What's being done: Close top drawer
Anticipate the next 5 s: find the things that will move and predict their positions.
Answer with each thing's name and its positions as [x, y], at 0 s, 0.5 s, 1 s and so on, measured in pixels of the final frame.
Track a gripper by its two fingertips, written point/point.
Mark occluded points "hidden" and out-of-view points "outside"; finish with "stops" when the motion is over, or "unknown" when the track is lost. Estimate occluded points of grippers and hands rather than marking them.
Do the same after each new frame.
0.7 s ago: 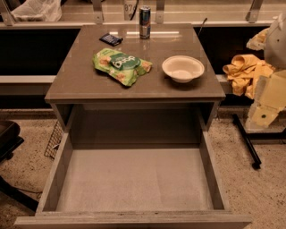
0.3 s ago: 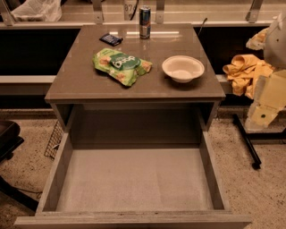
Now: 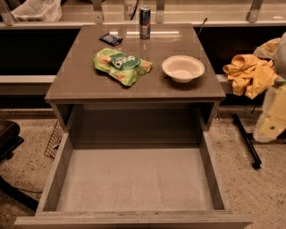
grey top drawer: [135, 167] [135, 167] [135, 167] [135, 167] [135, 167] [135, 167] [135, 167] [135, 167] [135, 167] [135, 162] [135, 159]
robot gripper: [254, 52]/[256, 55] outside outside outside outside outside outside outside [207, 227]/[209, 227] [198, 218]/[198, 222] [190, 213]/[190, 216]

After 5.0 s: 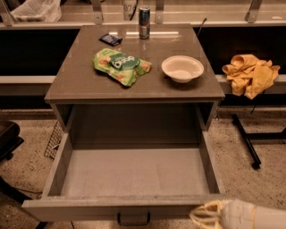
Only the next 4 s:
grey top drawer: [135, 159] [135, 153] [135, 147] [135, 141] [135, 136] [135, 131] [135, 127] [135, 123] [135, 121]
robot gripper: [190, 213]/[190, 216] [183, 201]/[183, 204] [176, 189]/[176, 192] [172, 180]/[172, 184] [169, 173]/[170, 176] [165, 161]/[165, 164] [160, 147]/[160, 151] [157, 139]/[157, 143] [156, 134]/[156, 138]

